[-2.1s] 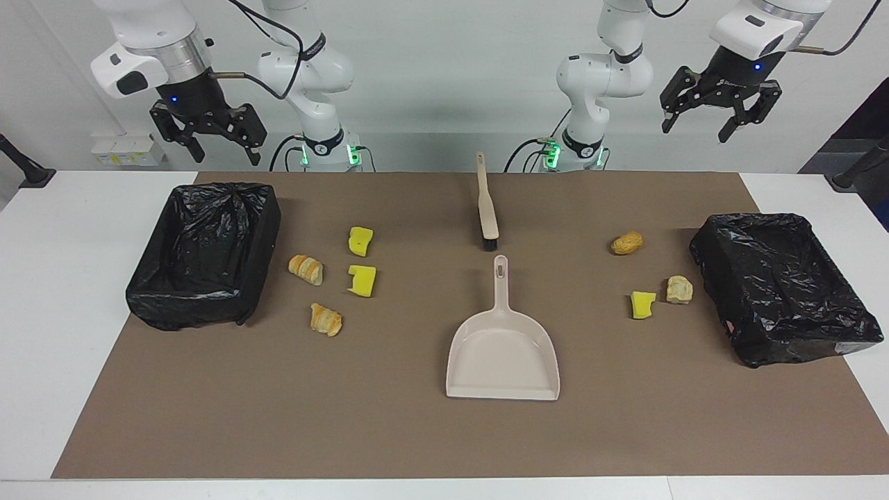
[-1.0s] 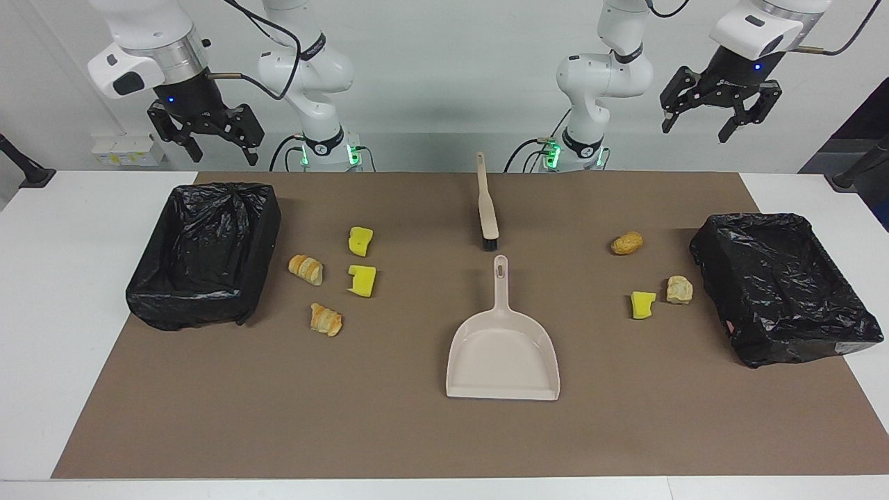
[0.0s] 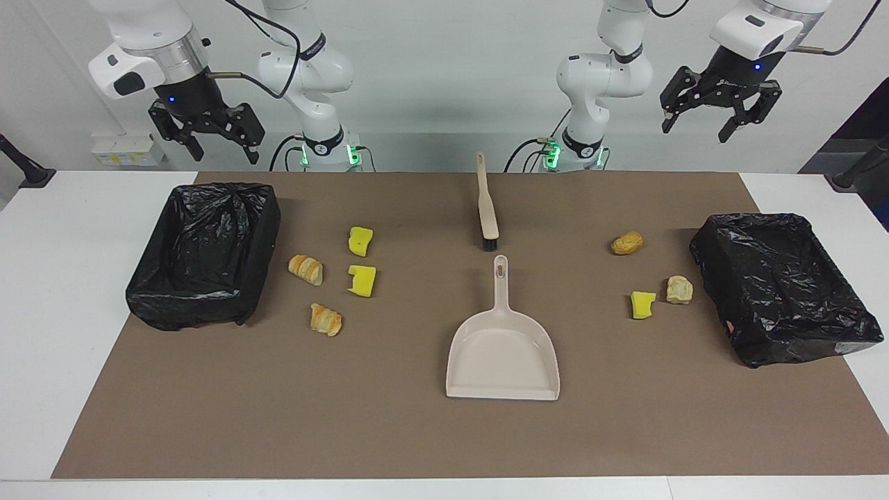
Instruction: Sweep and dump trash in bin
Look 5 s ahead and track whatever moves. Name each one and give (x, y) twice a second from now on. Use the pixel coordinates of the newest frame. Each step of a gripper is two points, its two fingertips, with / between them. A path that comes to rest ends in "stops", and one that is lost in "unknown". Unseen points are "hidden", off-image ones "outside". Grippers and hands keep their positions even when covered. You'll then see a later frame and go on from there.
robot's left gripper: (669, 130)/(721, 138) (669, 130)/(721, 138) (669, 130)/(721, 138) (669, 130)/(721, 138) (659, 132)/(708, 135) (586, 140)/(627, 142) (515, 163)/(551, 165) (494, 170)/(528, 172) (483, 165)/(517, 168) (472, 180)/(505, 182) (469, 181)/(498, 183)
robot's right gripper: (202, 158)/(254, 161) (208, 155)/(258, 158) (244, 159)/(294, 160) (347, 170)/(395, 171) (397, 248)/(443, 252) (440, 286)/(483, 291) (479, 289)/(519, 290) (483, 290)/(516, 291) (490, 290)/(510, 290) (492, 287)/(505, 286) (450, 286)/(463, 281)

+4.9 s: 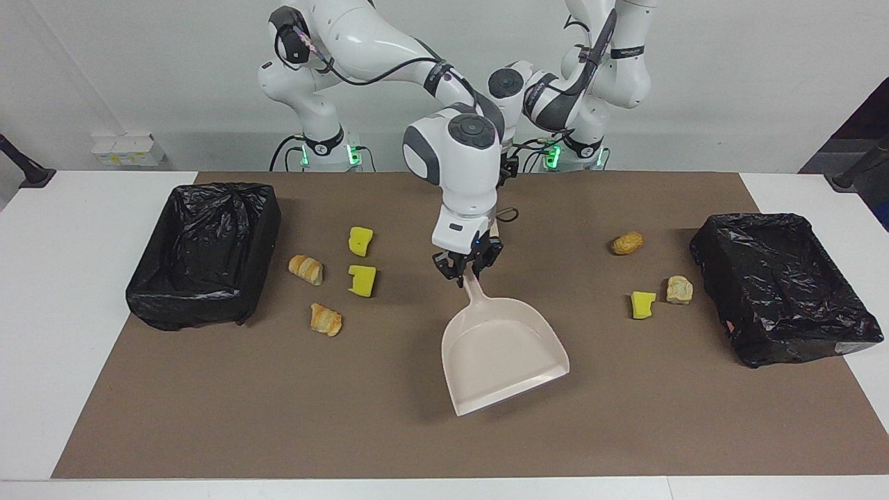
beige dustpan: (500, 344) (482, 336) (460, 301) (459, 278) (463, 277) (464, 279) stops
beige hand brush: (486, 208) (487, 207) (533, 196) (627, 201) (656, 228) (642, 244) (604, 264) (669, 249) (679, 261) (652, 268) (648, 258)
brown potato: (626, 243) (626, 243) (626, 243) (626, 243) (626, 243) (611, 246) (569, 253) stops
robot's left gripper: (469, 182)/(500, 184) (478, 179)/(487, 179) (507, 164)/(516, 163) (595, 167)/(604, 164) (635, 196)/(644, 193) (617, 214)/(626, 211) (575, 226)/(583, 224) (638, 215)/(648, 211) (661, 223)/(672, 219) (621, 239)/(629, 236) (620, 220)/(630, 217)
robot's right gripper: (461, 285)/(475, 281) (424, 295)/(433, 286) (397, 288)/(400, 276) (402, 271)/(402, 259) (407, 276)/(407, 265) (406, 281)/(406, 270) stops

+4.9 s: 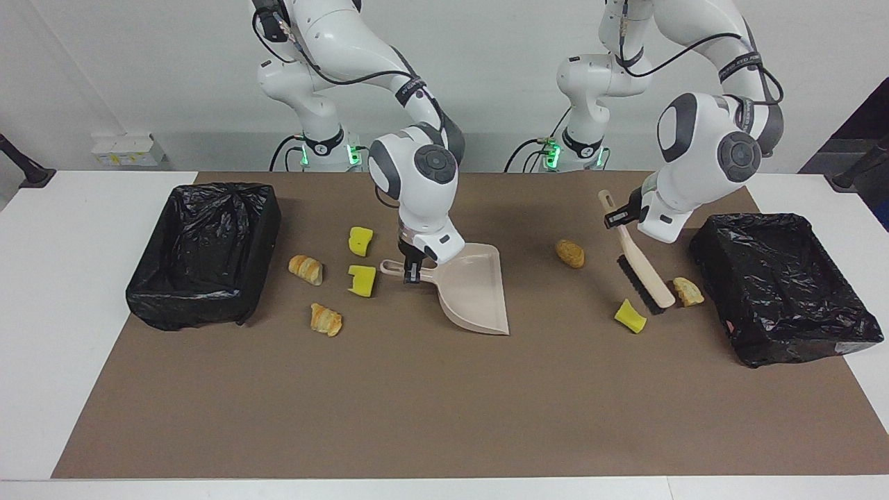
beige dustpan: (465, 285) (467, 286) (468, 290) (473, 295) stops
beige hand brush: (639, 261) (681, 248) (690, 246) (680, 262) (673, 262) (682, 260) (707, 267) (700, 281) (633, 294) (559, 277) (545, 266)
yellow sponge piece: (631, 317) (631, 317) (631, 317) (631, 317) (631, 317) (631, 317) (631, 317) (624, 316) (595, 311) (522, 297) (482, 293)
croissant piece: (686, 292) (684, 292) (691, 292) (691, 302) (684, 314) (679, 321) (679, 321) (666, 318) (615, 310) (541, 298) (508, 296)
robot's left gripper: (608, 227)/(617, 223) (657, 213)/(668, 210) (663, 209)/(673, 205) (650, 234)/(658, 230) (632, 241)/(639, 236) (658, 217)/(669, 215) (690, 229)/(702, 228) (685, 246)/(696, 243) (615, 254)/(626, 253) (539, 237)/(549, 237) (524, 226)/(533, 225)

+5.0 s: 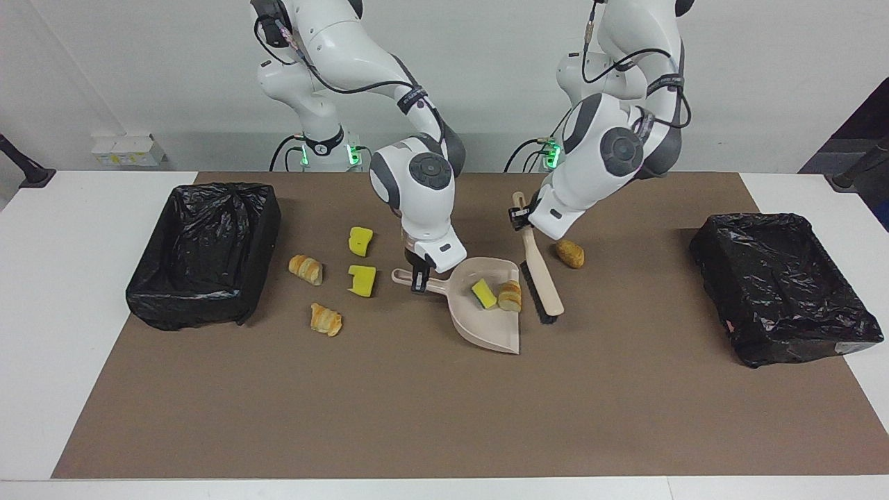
beige dustpan: (476, 300) (476, 300) (476, 300) (476, 300) (476, 300) (476, 300) (476, 300) (476, 300) (473, 299) (446, 295) (397, 282)
beige hand brush: (538, 269) (629, 227) (588, 221) (547, 246) (531, 253) (560, 247) (554, 248) (524, 256) (512, 256) (523, 224) (514, 204)
brown potato: (569, 253) (569, 253) (569, 253) (534, 272) (520, 282) (526, 280) (529, 279) (506, 282) (483, 284) (457, 278) (408, 262)
yellow sponge piece: (483, 293) (468, 296) (468, 296) (468, 296) (468, 296) (467, 296) (467, 296) (464, 297) (458, 298) (432, 295) (383, 284)
croissant piece: (508, 296) (508, 296) (508, 296) (508, 296) (505, 299) (505, 299) (504, 299) (492, 306) (479, 311) (454, 306) (408, 293)
robot's left gripper: (519, 227)/(528, 226) (597, 191)/(605, 186) (561, 194)/(568, 189) (522, 215)/(530, 213) (495, 220)/(504, 218) (527, 211)/(536, 209) (543, 208)/(552, 207) (505, 221)/(513, 221) (495, 223)/(504, 223) (525, 186)/(534, 187) (498, 160)/(507, 160)
robot's right gripper: (419, 294)/(421, 283) (419, 293)/(421, 283) (419, 294)/(421, 283) (419, 294)/(421, 283) (419, 294)/(421, 283) (418, 295)/(420, 284) (418, 295)/(419, 284) (417, 295)/(419, 284) (417, 295)/(418, 284) (406, 301)/(407, 289) (330, 286)/(331, 274)

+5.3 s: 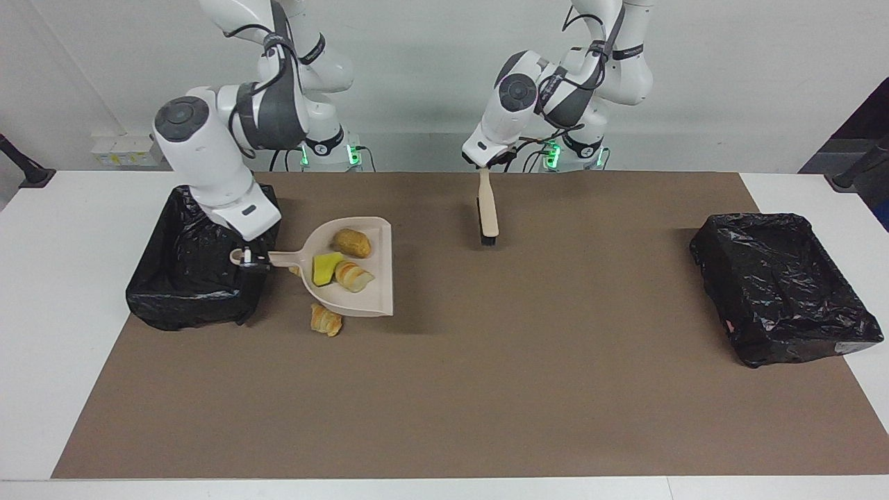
beige dustpan: (340, 264) (266, 243) (196, 230) (171, 229) (170, 236) (170, 232) (158, 222) (145, 209) (195, 239) (275, 288) (367, 329)
beige hand brush: (486, 203) (492, 211) (496, 216) stops
brown potato: (351, 243) (282, 220) (217, 207) (193, 208) (212, 220) (242, 226) (251, 222) stops
yellow sponge piece: (326, 268) (250, 245) (181, 227) (157, 224) (173, 234) (195, 243) (204, 248) (213, 254) (213, 254) hidden (213, 254)
croissant piece: (353, 276) (277, 255) (204, 240) (181, 240) (200, 254) (234, 263) (238, 260) (238, 260) (238, 260) hidden (238, 260)
robot's left gripper: (477, 167)/(486, 167) (480, 179)/(489, 179) (482, 186)/(491, 186) (499, 205)/(525, 202) (565, 223)/(597, 216) (641, 227)/(676, 224) (677, 176)/(720, 173) (687, 158)/(731, 155) stops
robot's right gripper: (270, 271)/(273, 259) (191, 243)/(196, 231) (118, 222)/(126, 211) (87, 211)/(95, 199) (95, 210)/(103, 199) (100, 207)/(107, 195) (86, 194)/(91, 182) (63, 173)/(72, 161) (115, 194)/(128, 185) (230, 233)/(245, 227) (347, 262)/(362, 260)

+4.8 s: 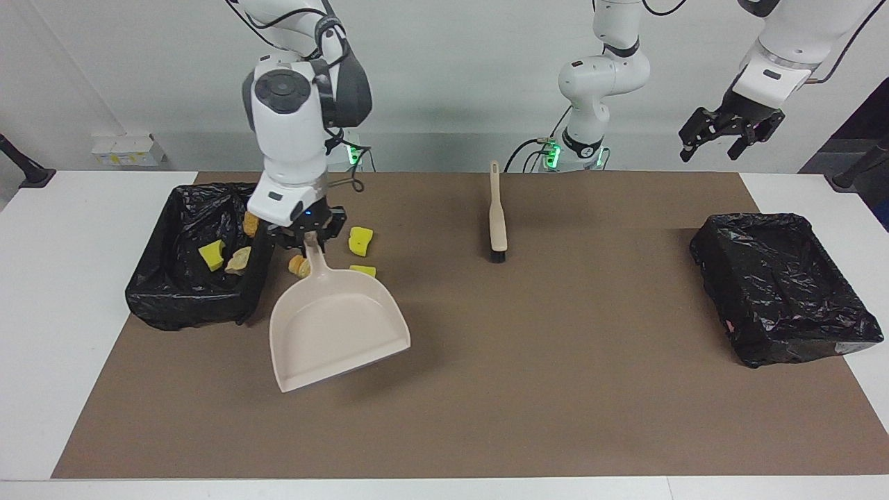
beige dustpan: (335, 322) (418, 336) (498, 343) (516, 339) stops
robot's left gripper: (687, 158)/(731, 156) (687, 158)/(731, 156) (688, 158)/(732, 156) (688, 158)/(732, 156) (689, 158)/(733, 155) (689, 161)/(732, 157) (657, 237)/(698, 232) (616, 278)/(657, 273) (550, 294)/(591, 291) (519, 289)/(559, 287) (500, 276)/(538, 276)
robot's right gripper: (304, 254)/(319, 251) (413, 272)/(428, 271) (490, 284)/(504, 284) (499, 281)/(519, 281) (493, 266)/(534, 266) (476, 222)/(519, 222) (484, 188)/(521, 185) (490, 182)/(522, 182) (486, 184)/(512, 183) (491, 184)/(508, 184) (493, 182)/(502, 182)

